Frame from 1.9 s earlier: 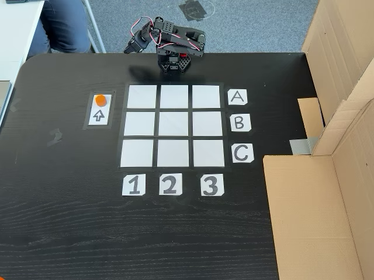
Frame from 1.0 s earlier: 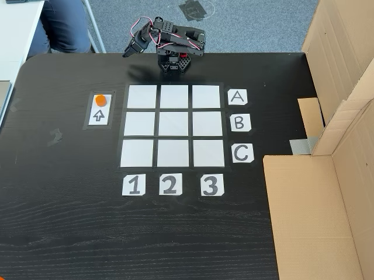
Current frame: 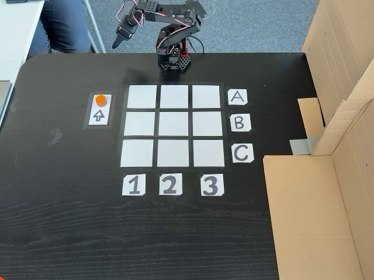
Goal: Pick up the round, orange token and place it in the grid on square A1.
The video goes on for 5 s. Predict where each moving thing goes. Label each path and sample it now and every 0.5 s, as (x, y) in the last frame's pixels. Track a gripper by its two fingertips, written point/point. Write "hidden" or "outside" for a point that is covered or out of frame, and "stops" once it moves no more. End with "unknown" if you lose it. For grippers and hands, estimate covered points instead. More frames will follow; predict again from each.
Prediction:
gripper: (116, 41)/(113, 47) (110, 50)/(108, 58) (102, 63)/(102, 73) (93, 72)/(94, 84) (92, 84)/(95, 96) (96, 91)/(100, 104) (99, 94)/(103, 106) (101, 96)/(105, 108) (101, 97)/(105, 109) (99, 99)/(103, 108) (100, 100)/(102, 106)

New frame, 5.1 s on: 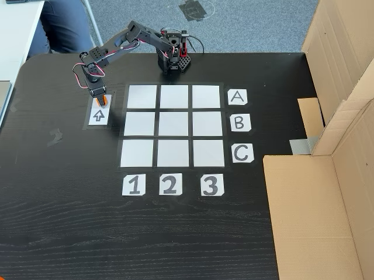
round orange token: (102, 101) (99, 99) (98, 86) (106, 77) (129, 77) (136, 81) (138, 87) (140, 92) stops
gripper: (100, 100)/(102, 106) (97, 99)/(100, 104) (90, 85)/(92, 91) (104, 75)/(107, 81) (129, 76)/(132, 81) (134, 81)/(138, 86) (135, 88)/(139, 93) (137, 92)/(142, 97) (137, 93)/(146, 102) (117, 87)/(126, 99) (101, 57)/(105, 70)

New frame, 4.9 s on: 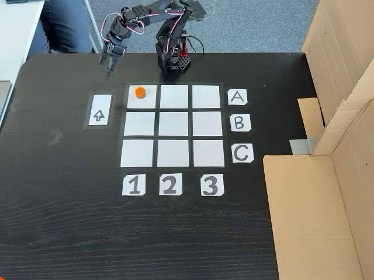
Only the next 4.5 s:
gripper: (101, 64)/(106, 77) (115, 43)/(114, 53) (125, 52)/(124, 56) (129, 55)/(128, 57) (129, 55)/(129, 56) (127, 54)/(127, 54) stops

